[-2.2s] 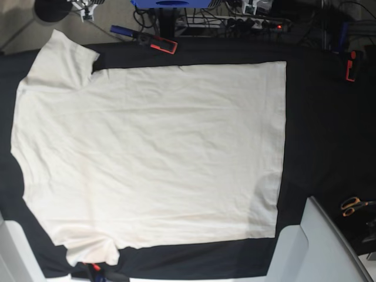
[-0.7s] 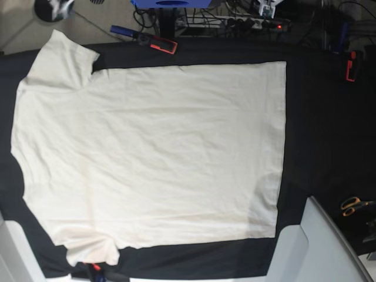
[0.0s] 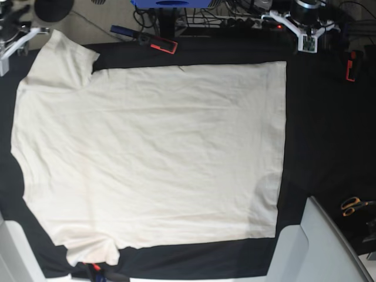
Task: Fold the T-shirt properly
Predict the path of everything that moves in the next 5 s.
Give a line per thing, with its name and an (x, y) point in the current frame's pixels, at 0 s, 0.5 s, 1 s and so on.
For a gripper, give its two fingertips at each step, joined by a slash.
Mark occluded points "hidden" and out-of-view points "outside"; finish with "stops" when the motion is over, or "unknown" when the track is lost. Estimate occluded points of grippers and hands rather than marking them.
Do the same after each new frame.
robot's left gripper: (296, 50)/(296, 50) (297, 67)/(297, 67) (298, 67)/(297, 67) (297, 61)/(296, 61) (297, 61)/(297, 61) (297, 64)/(297, 64) (295, 66)/(295, 66) (302, 54)/(290, 58) (294, 57)/(282, 62) (292, 67)/(281, 72) (281, 71)/(269, 76)
robot's right gripper: (25, 56)/(23, 56) (34, 69)/(16, 63) (40, 76)/(23, 69) (40, 71)/(24, 63) (38, 69)/(28, 63) (57, 69)/(45, 65) (52, 67)/(51, 67) stops

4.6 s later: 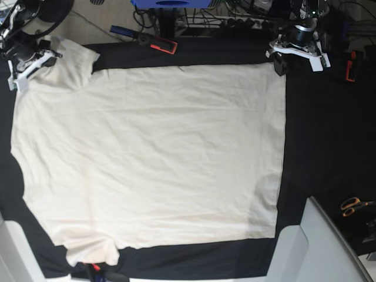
white T-shirt: (145, 153) (145, 153) (145, 153) (145, 152) (145, 154) (145, 162) (145, 168) (145, 176) (145, 179) (145, 181) (145, 183)
robot's left gripper: (293, 67)/(281, 72) (281, 71)/(269, 75) (277, 66)/(273, 67) (278, 64)/(277, 64) (290, 74)/(290, 74) (285, 91)/(285, 92) (298, 109)/(297, 109) (295, 131)/(294, 132) (292, 144)/(291, 144) (293, 151)/(293, 151) (286, 162)/(286, 162)
robot's right gripper: (51, 66)/(51, 66) (52, 66)/(51, 66) (52, 66)/(51, 66) (52, 66)/(51, 66) (36, 78)/(35, 77) (19, 104)/(18, 104) (27, 111)/(26, 111) (30, 135)/(30, 135) (39, 148)/(38, 148) (48, 163)/(47, 163) (45, 170)/(45, 170)

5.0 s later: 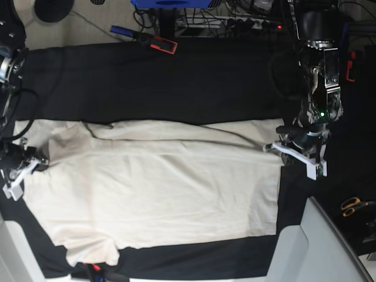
robot's left gripper: (286, 162)/(286, 162) (287, 168)/(286, 168) (288, 175)/(288, 175) (288, 175)/(287, 175) (288, 175)/(288, 176) (299, 175)/(281, 179) (297, 149)/(271, 154) (292, 111)/(277, 118) (296, 103)/(282, 110) (296, 103)/(282, 110) (309, 98)/(293, 112)
robot's right gripper: (45, 170)/(45, 170) (48, 180)/(48, 180) (49, 183)/(48, 183) (57, 193)/(56, 193) (63, 193)/(63, 193) (65, 206)/(47, 202) (19, 168)/(7, 154) (30, 146)/(24, 129) (23, 152)/(21, 140) (22, 148)/(22, 147) (23, 147)/(23, 146)

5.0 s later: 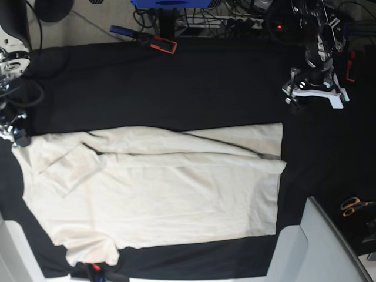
white T-shirt: (148, 187) (148, 187) (148, 187) (148, 187) (148, 187) (151, 185) (157, 178) (161, 167) (163, 160) (163, 160) (162, 157)
robot's left gripper: (309, 98)/(293, 112) (290, 115)/(277, 129) (281, 126)/(268, 142) (279, 134)/(266, 149) (264, 138)/(261, 141) (267, 132)/(266, 132) (279, 118)/(278, 118) (284, 112)/(283, 112) (288, 101)/(288, 101) stops
robot's right gripper: (23, 147)/(23, 146) (23, 147)/(23, 146) (23, 147)/(23, 146) (23, 147)/(23, 146) (23, 147)/(23, 146) (22, 147)/(22, 146) (19, 138)/(18, 138) (19, 117)/(19, 117) (21, 99)/(21, 99) (30, 122)/(27, 111) (32, 123)/(32, 121)

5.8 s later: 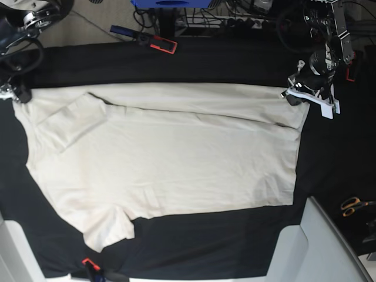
white T-shirt: (160, 152) (160, 142) (161, 136) (162, 132) (162, 129) stops
robot's left gripper: (293, 102)/(293, 103) (292, 86)/(292, 86) (293, 77)/(292, 77) (293, 74)/(292, 74) (294, 69)/(293, 69) (301, 62)/(291, 66) (332, 34)/(324, 40) (353, 59)/(345, 66) (354, 122)/(346, 127) (348, 128)/(339, 131) (348, 127)/(339, 130)
robot's right gripper: (24, 102)/(24, 102) (26, 88)/(25, 88) (26, 84)/(26, 83) (26, 79)/(25, 78) (26, 79)/(26, 78) (28, 85)/(24, 75) (20, 73)/(17, 63) (1, 73)/outside (25, 159)/(14, 152) (33, 172)/(22, 166) (43, 165)/(31, 161)

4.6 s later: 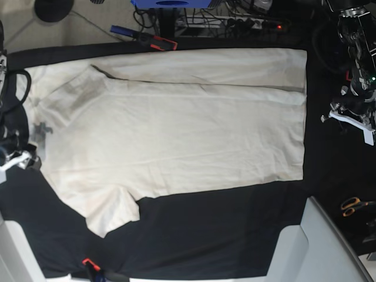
robot's right gripper: (36, 172)/(25, 166) (42, 164)/(30, 160) (36, 161)/(24, 156) (36, 159)/(34, 158) (43, 152)/(42, 151) (41, 159)/(40, 159) (42, 151)/(40, 152) (47, 142)/(46, 142) (45, 131)/(43, 131) (50, 120)/(44, 120) (51, 170)/(35, 169)

